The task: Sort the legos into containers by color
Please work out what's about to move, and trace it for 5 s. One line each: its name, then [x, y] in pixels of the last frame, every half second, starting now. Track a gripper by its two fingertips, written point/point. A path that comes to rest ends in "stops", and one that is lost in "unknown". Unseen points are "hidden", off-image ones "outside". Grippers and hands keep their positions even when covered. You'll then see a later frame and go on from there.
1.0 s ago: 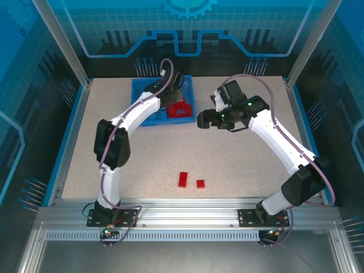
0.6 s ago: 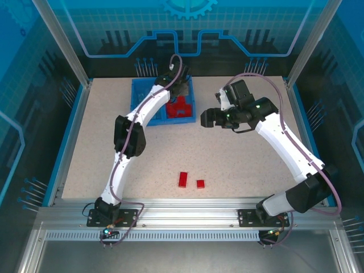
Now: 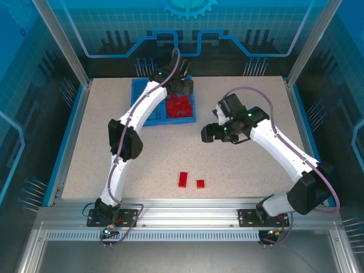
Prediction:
small square red lego brick: [200, 184] [200, 184] [201, 184] hidden hidden hidden [177, 106] [177, 108] stops
long red lego brick: [183, 179] [183, 179] [183, 179] [183, 179] [183, 179] [183, 179] [183, 179] [183, 179] [183, 179] [176, 178] [172, 146]
robot's left gripper: [176, 88]/[188, 89] [167, 113]/[183, 120] [156, 132]/[175, 140] [156, 132]/[175, 140] [157, 131]/[176, 138] [149, 141]/[169, 143] [146, 145]/[167, 145] [168, 160]/[187, 163] [178, 173]/[190, 176] [173, 175]/[181, 178] [170, 143]/[176, 144]
robot's right gripper: [205, 138]/[221, 138] [197, 179]/[211, 172] [197, 186]/[208, 179] [203, 181]/[208, 178] [198, 121]/[204, 120] [176, 99]/[182, 98] [172, 99]/[180, 98] [195, 102]/[210, 101] [207, 127]/[222, 126] [208, 132]/[223, 130] [207, 137]/[222, 136]

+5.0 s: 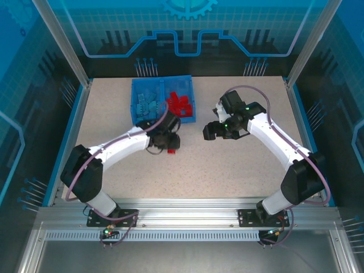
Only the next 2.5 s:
long red lego brick: [172, 146] [184, 98] [185, 97] stops
robot's left gripper: [169, 144]/[175, 145] [174, 97]/[179, 97] [176, 86]/[187, 86] [169, 82]/[182, 84] [145, 124]/[163, 126] [127, 140]/[146, 141]
robot's right gripper: [207, 137]/[222, 136] [207, 135]/[222, 135] [210, 133]/[226, 133] [221, 133]/[238, 132] [234, 135]/[255, 133] [233, 132]/[252, 130]

